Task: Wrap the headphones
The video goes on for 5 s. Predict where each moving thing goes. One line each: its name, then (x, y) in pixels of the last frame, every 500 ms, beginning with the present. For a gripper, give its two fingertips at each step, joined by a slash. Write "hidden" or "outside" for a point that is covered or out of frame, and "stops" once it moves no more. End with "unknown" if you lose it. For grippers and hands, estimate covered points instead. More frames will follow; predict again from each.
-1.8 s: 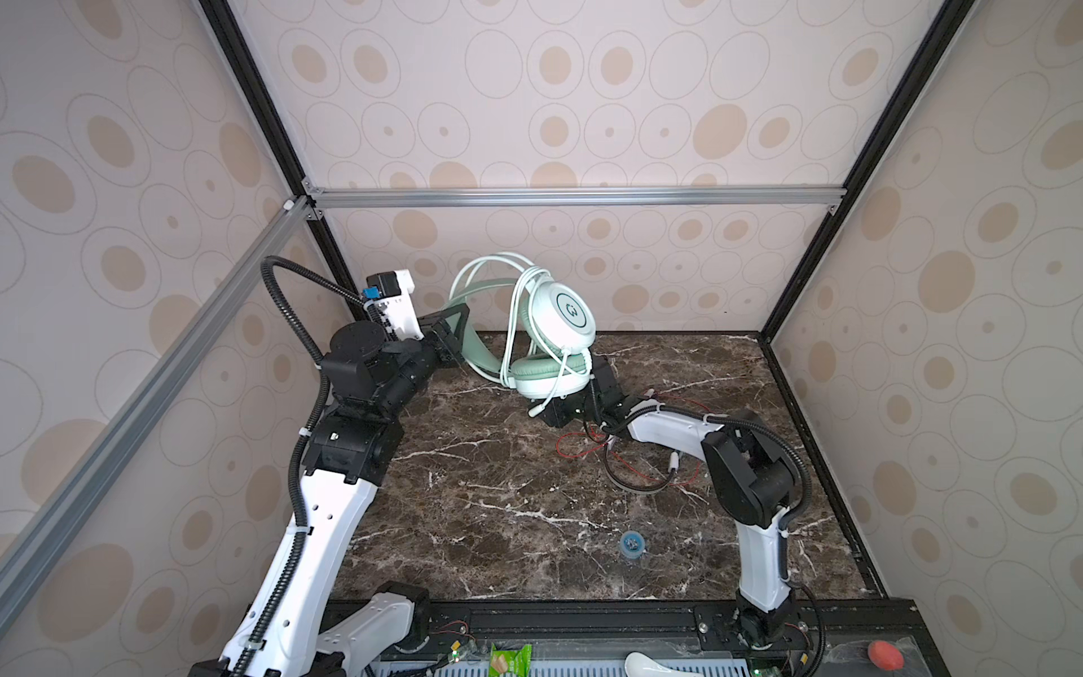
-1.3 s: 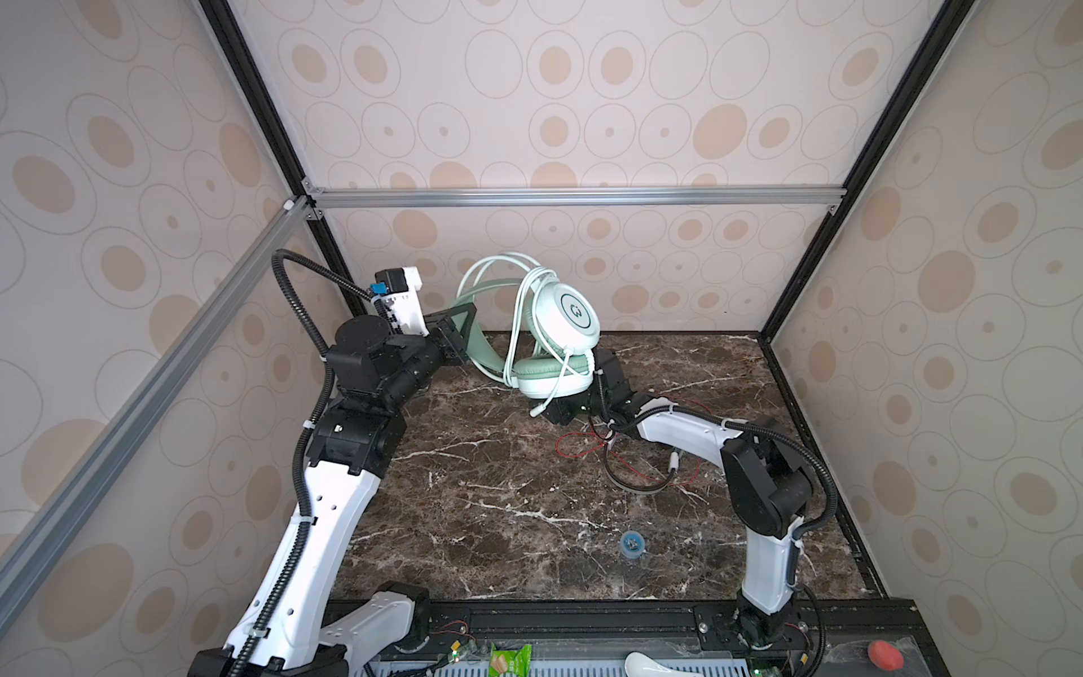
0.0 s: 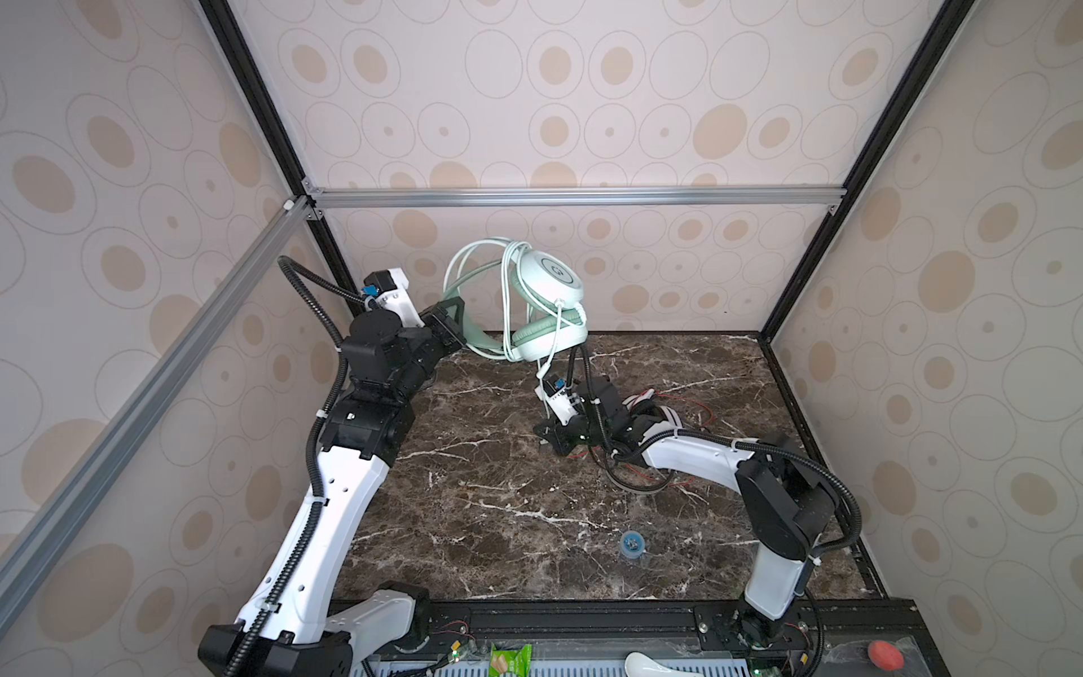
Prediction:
mint green headphones: (523, 305) (519, 315) (515, 325) (513, 346) (517, 381) (527, 407) (536, 418) (541, 422) (541, 429) stops
robot's left gripper: (460, 301)/(461, 301) (454, 309)/(455, 309) (459, 332)/(460, 331) (450, 349)/(451, 349) (461, 366)/(462, 366) (478, 384)/(479, 384) (486, 391)/(487, 391) (491, 391)/(493, 391) (494, 393)/(495, 393) (496, 397)/(497, 397) (494, 403)/(495, 404)
robot's right gripper: (535, 431)/(535, 430) (539, 451)/(540, 450) (537, 461)/(537, 460) (519, 440)/(519, 440) (522, 401)/(522, 401) (542, 376)/(542, 376) (569, 382)/(569, 381) (574, 393)/(574, 392) (574, 399)/(575, 398) (580, 399)/(583, 396) (586, 409)/(596, 400)

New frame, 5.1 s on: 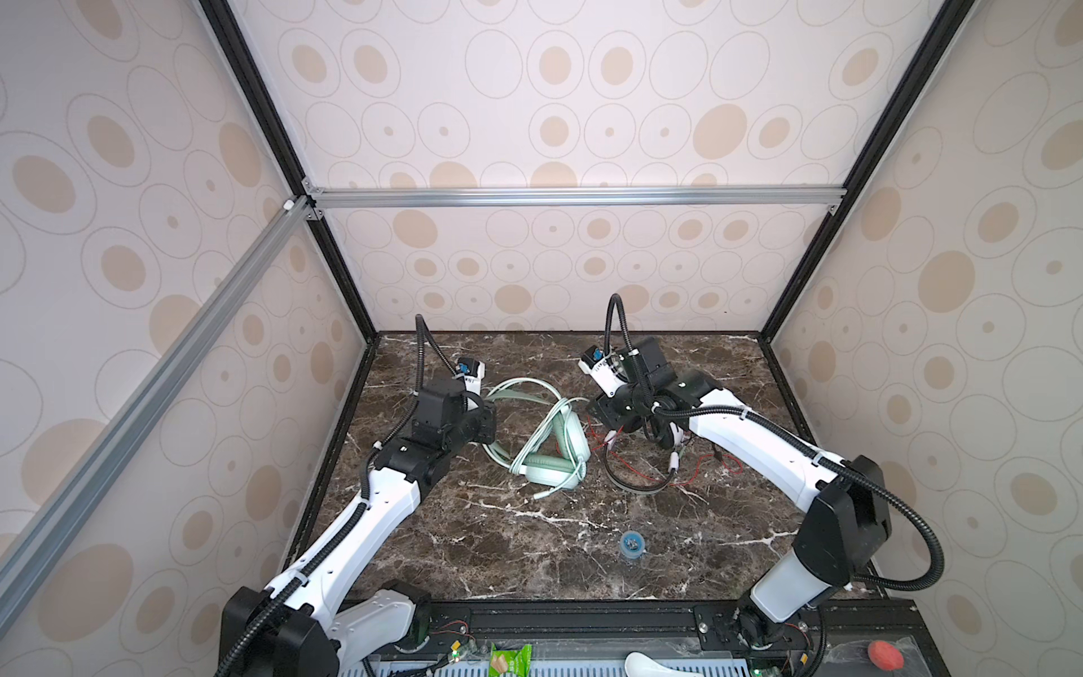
mint green headphones: (538, 437) (533, 438) (506, 423) (502, 415) (495, 409) (486, 406) stops
robot's left gripper: (493, 405)/(495, 405) (485, 410)/(486, 410) (458, 413)/(459, 413) (459, 406)/(460, 406) (450, 402)/(452, 401) (433, 410)/(461, 398) (441, 390)/(479, 376) (555, 463)/(595, 455) (591, 484)/(630, 477) stops
robot's right gripper: (588, 409)/(600, 399) (598, 410)/(623, 391) (604, 401)/(635, 384) (605, 400)/(638, 384) (607, 401)/(641, 386) (611, 393)/(649, 378) (615, 403)/(652, 386) (652, 413)/(690, 406) (657, 419)/(695, 410) (656, 425)/(694, 415) (658, 428)/(696, 418)

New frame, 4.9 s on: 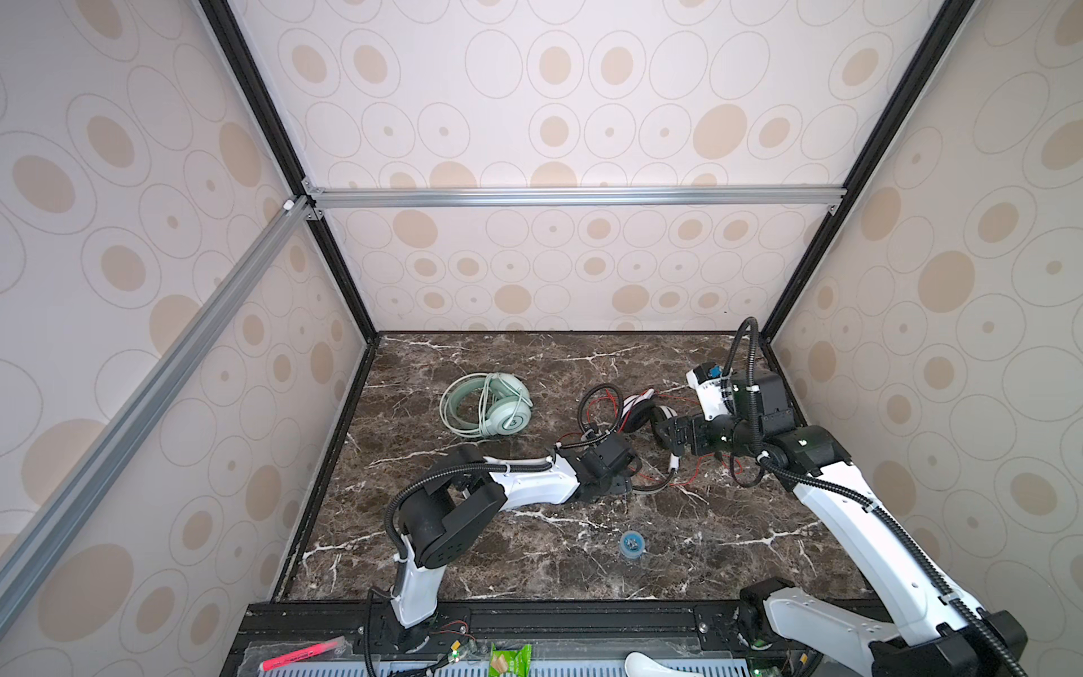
black and white headphones with red cable: (643, 440) (645, 443) (618, 445) (619, 448) (620, 450) (621, 452) (620, 454) (617, 446) (612, 422) (607, 398) (609, 367)
robot's left gripper: (597, 484)/(627, 476) (611, 475)/(616, 473) (570, 439)/(571, 439) (578, 435)/(582, 437) (563, 436)/(590, 441) (567, 462)/(591, 461) (575, 457)/(583, 457) (567, 430)/(568, 430) (538, 399)/(539, 399) (538, 387)/(539, 387) (537, 337)/(538, 337)
robot's right gripper: (658, 428)/(696, 418) (660, 428)/(698, 416) (659, 427)/(697, 414) (657, 427)/(694, 415) (657, 427)/(694, 414) (656, 427)/(693, 414) (657, 426)/(694, 414) (654, 412)/(689, 401) (659, 370)/(692, 354) (667, 354)/(698, 353) (647, 384)/(668, 380)

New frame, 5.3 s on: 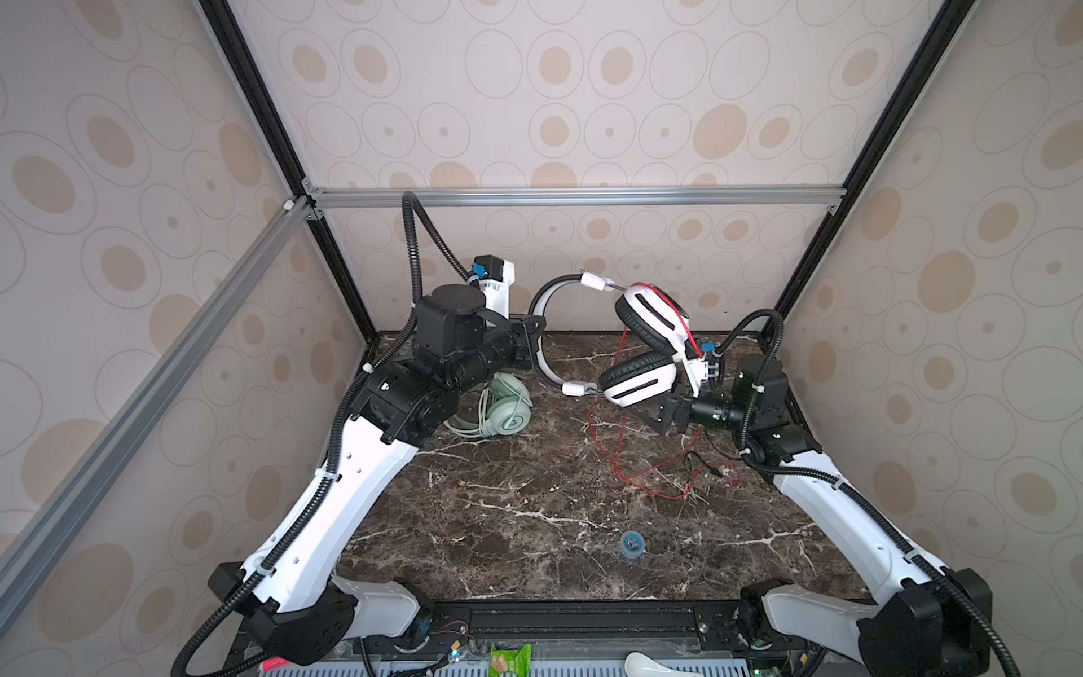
black and white headphones with red cable: (616, 342) (619, 345) (619, 340) (628, 327) (621, 311) (604, 284) (579, 287) (565, 314) (558, 359) (557, 401) (573, 435)
robot's left gripper: (543, 321)/(544, 321) (546, 325)/(547, 325) (551, 324)/(551, 324) (557, 313)/(558, 313) (548, 301)/(549, 301) (529, 283)/(530, 283) (507, 294)/(507, 293) (489, 314)/(490, 313) (488, 340)/(489, 340) (498, 399)/(499, 398) (524, 417)/(525, 417)
robot's right gripper: (626, 403)/(638, 384) (613, 393)/(621, 374) (596, 386)/(601, 371) (592, 386)/(595, 377) (593, 400)/(596, 396) (596, 407)/(597, 406) (609, 431)/(609, 431) (614, 474)/(614, 474) (621, 477)/(621, 477) (619, 467)/(619, 467) (618, 446)/(618, 446)

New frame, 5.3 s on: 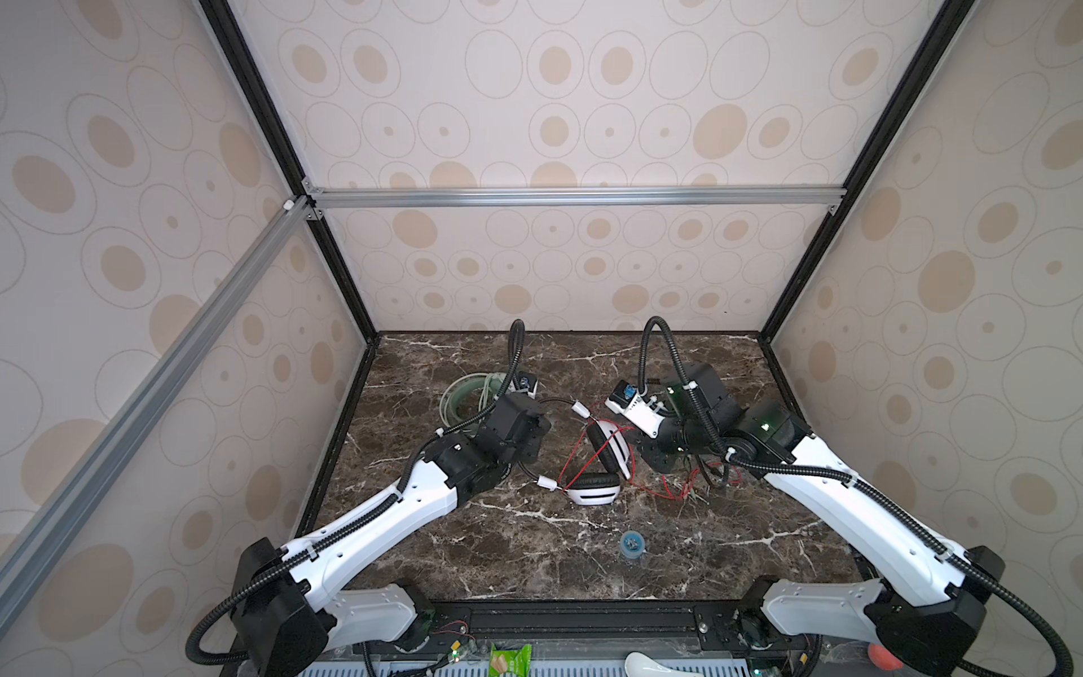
black and white headphones with red cable: (582, 455) (591, 466) (598, 472) (605, 463) (619, 424) (633, 385) (643, 348) (637, 320) (628, 293) (612, 284) (597, 274)
robot's left gripper: (526, 422)/(527, 422) (534, 425)/(535, 426) (543, 432)/(544, 433) (552, 417)/(553, 417) (566, 379)/(567, 379) (578, 338)/(579, 338) (571, 305)/(572, 305) (557, 284)/(558, 284) (548, 265)/(549, 265) (526, 263)/(527, 262) (520, 270)/(521, 269)
robot's right gripper: (626, 438)/(626, 438) (630, 428)/(632, 426) (629, 419)/(631, 416) (629, 420)/(636, 415) (622, 422)/(634, 410) (624, 424)/(634, 411) (622, 430)/(630, 421) (621, 433)/(628, 427) (621, 431)/(625, 428) (623, 439)/(623, 439) (626, 459)/(626, 459)

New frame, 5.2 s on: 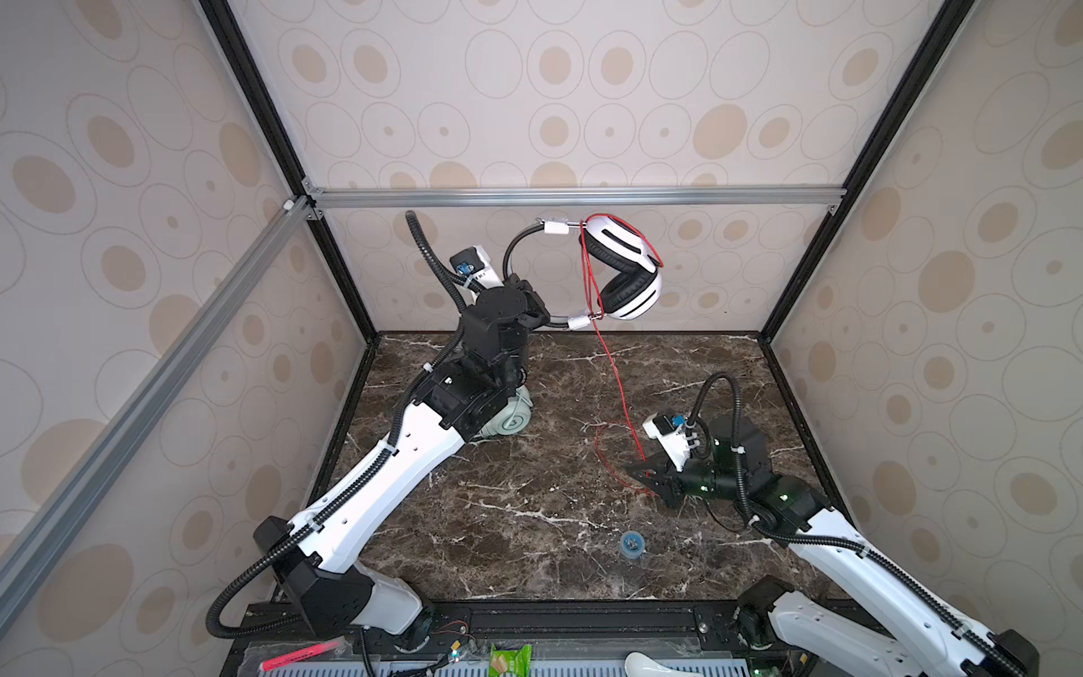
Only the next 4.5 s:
black and white headphones with red cable: (591, 271) (580, 316) (577, 377) (589, 411) (601, 444) (612, 457) (621, 457) (631, 432) (643, 412) (652, 388)
robot's left gripper: (513, 278)/(514, 277) (507, 317)/(508, 317) (520, 358)/(521, 358) (544, 399)/(545, 399) (552, 409)/(553, 409) (566, 418)/(567, 418) (568, 412)/(569, 412) (575, 381)/(576, 382) (586, 356)/(587, 357) (593, 329)/(594, 330)
robot's right gripper: (627, 470)/(627, 470) (630, 461)/(630, 461) (634, 448)/(635, 448) (633, 426)/(633, 425) (657, 401)/(657, 401) (654, 405)/(654, 405) (652, 402)/(652, 402) (643, 392)/(645, 390) (636, 393)/(642, 386) (626, 391)/(631, 383)

